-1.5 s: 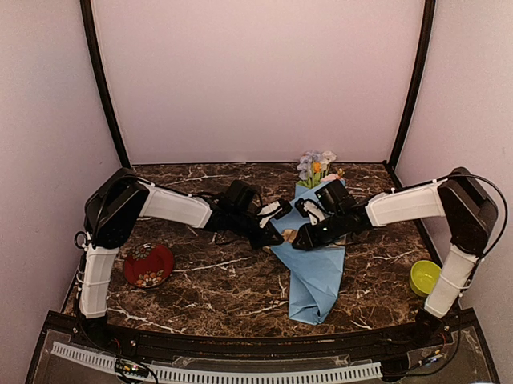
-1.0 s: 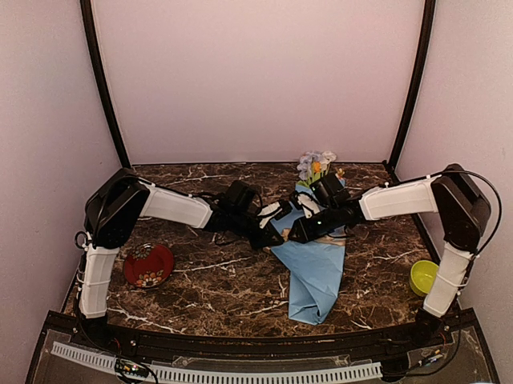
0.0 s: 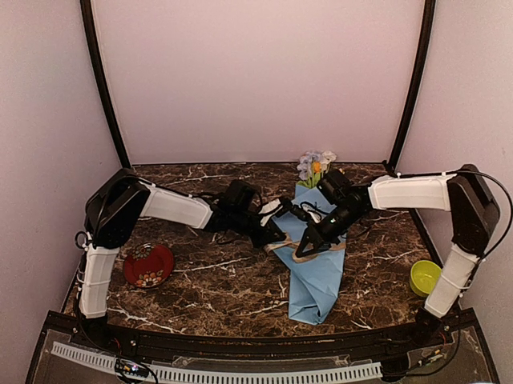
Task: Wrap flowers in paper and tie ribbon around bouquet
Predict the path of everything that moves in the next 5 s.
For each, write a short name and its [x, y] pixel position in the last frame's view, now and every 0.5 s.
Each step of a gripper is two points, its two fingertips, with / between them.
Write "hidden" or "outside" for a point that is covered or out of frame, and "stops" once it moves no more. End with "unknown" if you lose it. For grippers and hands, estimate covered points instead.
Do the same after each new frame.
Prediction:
flower bouquet in blue paper: [313, 240] [313, 240] [313, 240] [313, 240] [312, 239] [312, 238] [302, 232] [297, 228] [300, 227] [299, 227] [295, 227]
tan ribbon: [303, 249] [301, 251] [299, 253] [299, 254] [301, 242] [305, 231] [300, 231] [296, 232] [298, 231] [303, 225] [313, 219]
robot's left gripper: [283, 238]/[283, 238] [278, 242]/[278, 242] [278, 242]/[279, 243] [278, 243]/[279, 243] [270, 227]/[271, 227] [275, 213]/[275, 213] [250, 206]/[250, 207] [198, 223]/[199, 223] [197, 225]/[198, 225] [208, 220]/[209, 220] [251, 192]/[251, 193]
robot's right gripper: [297, 256]/[297, 256] [315, 248]/[318, 249] [314, 254]/[325, 254] [317, 271]/[325, 268] [327, 244]/[327, 244] [319, 209]/[319, 209] [356, 207]/[357, 207] [392, 235]/[392, 235] [396, 234]/[396, 235] [387, 216]/[387, 216] [359, 183]/[359, 183]

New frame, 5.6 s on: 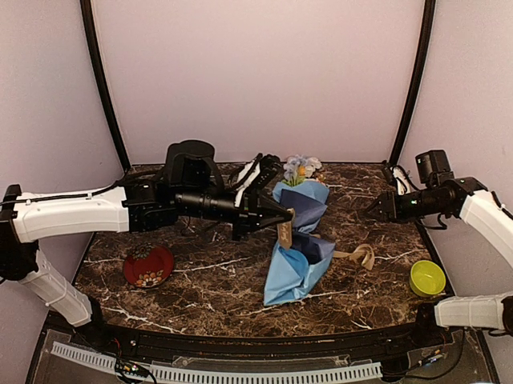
flower bouquet in blue paper: [298, 234] [303, 250] [304, 256] stops
tan ribbon: [320, 246] [326, 250] [327, 249] [313, 244] [317, 253] [322, 254] [326, 254] [329, 255] stops
robot's left gripper: [291, 216]/[291, 217] [301, 224]/[301, 225] [295, 208]/[295, 209] [271, 210]/[271, 211] [243, 244]/[255, 265] [273, 235]/[286, 255] [288, 237]/[297, 248] [290, 239]/[304, 251] [293, 241]/[297, 245] [298, 251]/[299, 251] [298, 253]/[299, 253]
robot's right gripper: [364, 213]/[375, 214] [322, 221]/[327, 215] [286, 248]/[290, 240] [288, 238]/[288, 238] [292, 237]/[292, 237] [292, 236]/[293, 236] [293, 235]/[293, 235] [293, 233]/[293, 233] [292, 234]/[293, 234] [300, 226]/[312, 221] [369, 240]/[394, 249]

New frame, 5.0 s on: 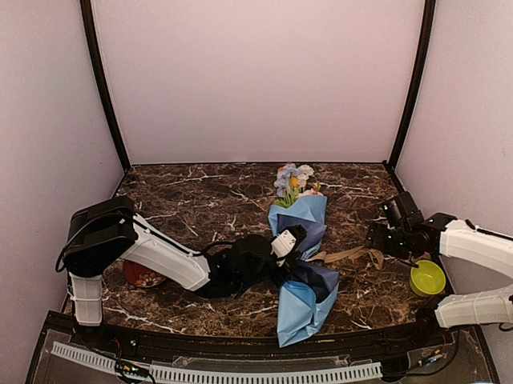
tan ribbon: [333, 255] [333, 256] [329, 253] [313, 233] [278, 222] [252, 228] [274, 250] [283, 257] [282, 257] [279, 259] [273, 260]
robot's left gripper: [298, 252]/[299, 253] [298, 253]/[299, 254] [298, 254]/[298, 255] [299, 255]/[300, 256] [298, 257]/[299, 257] [298, 257]/[299, 257] [299, 257]/[299, 258] [298, 258]/[299, 259] [299, 259]/[300, 260] [299, 259]/[299, 260] [290, 250]/[303, 268]
robot's right gripper: [367, 237]/[392, 244] [376, 252]/[392, 261] [385, 244]/[385, 244] [339, 187]/[339, 187] [252, 172]/[252, 172] [216, 189]/[243, 176] [228, 204]/[253, 188] [277, 187]/[290, 178] [295, 247]/[298, 241] [287, 252]/[289, 246] [282, 249]/[282, 249]

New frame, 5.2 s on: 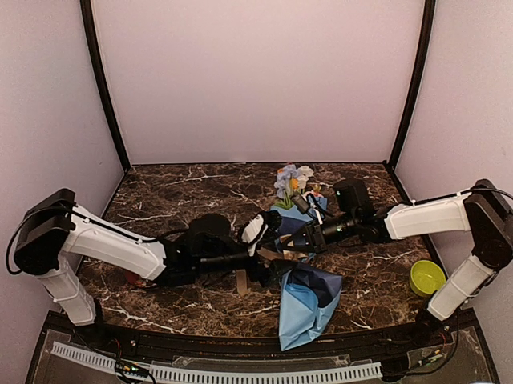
tan ribbon: [270, 261] [268, 259] [267, 259] [277, 256] [294, 269] [306, 275] [303, 276] [299, 275] [295, 271] stops
robot's left gripper: [278, 235]/[296, 263] [234, 227]/[252, 236] [235, 246]/[241, 249] [265, 245]/[265, 246] [325, 260]/[324, 261] [355, 265]/[355, 266] [343, 262]/[344, 285] [344, 248]/[342, 279] [318, 234]/[320, 263] [279, 225]/[289, 244] [286, 239]/[292, 252]
robot's right gripper: [282, 247]/[282, 247] [283, 247]/[283, 246] [282, 246]/[283, 246] [280, 235]/[280, 235] [281, 231]/[281, 231] [282, 230]/[282, 230] [284, 234]/[284, 234] [283, 232]/[283, 232] stops

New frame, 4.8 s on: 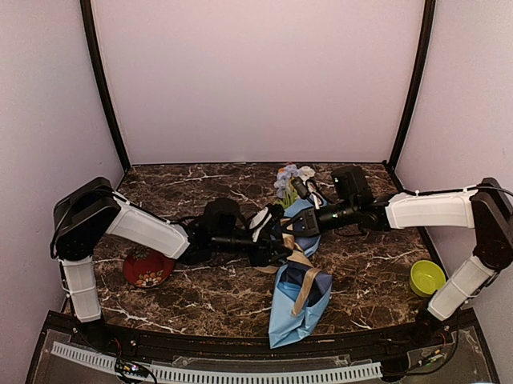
robot's left gripper: [285, 240]/[291, 253] [287, 243]/[292, 255] [292, 249]/[292, 250] [289, 257]/[289, 258] [290, 250]/[290, 251] [288, 252]/[290, 259] [292, 252]/[294, 261] [293, 252]/[295, 265] [294, 249]/[298, 267] [296, 245]/[300, 261] [298, 247]/[300, 254]
robot's right gripper: [282, 230]/[282, 230] [281, 230]/[281, 230] [284, 230]/[289, 229] [296, 242]/[298, 242] [295, 242]/[297, 242] [293, 250]/[294, 249] [295, 253]/[296, 253] [297, 254]/[299, 252] [298, 249]/[298, 249] [300, 245]/[300, 245] [301, 246]/[301, 246]

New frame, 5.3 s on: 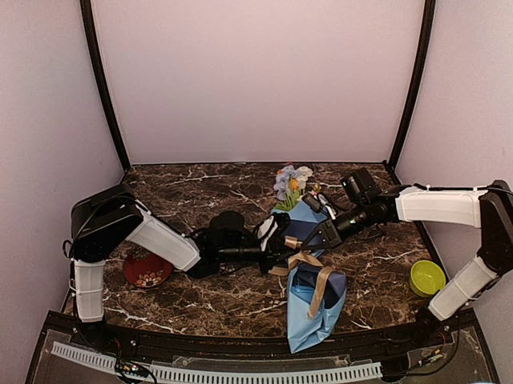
robot's left gripper: [298, 249]/[298, 249] [297, 252]/[297, 253] [294, 254]/[294, 255] [293, 251]/[294, 252] [294, 250]/[294, 251] [293, 249]/[295, 253] [295, 237]/[298, 247] [291, 245]/[291, 246] [287, 245]/[287, 246] [277, 255]/[278, 255] [265, 256]/[265, 257]
robot's right gripper: [303, 247]/[303, 247] [306, 242]/[308, 240] [297, 243]/[298, 242] [297, 253]/[298, 251] [298, 256]/[299, 254] [298, 252]/[298, 252] [297, 250]/[297, 250] [300, 245]/[301, 245] [311, 241]/[311, 241] [335, 253]/[335, 252] [344, 264]/[344, 264]

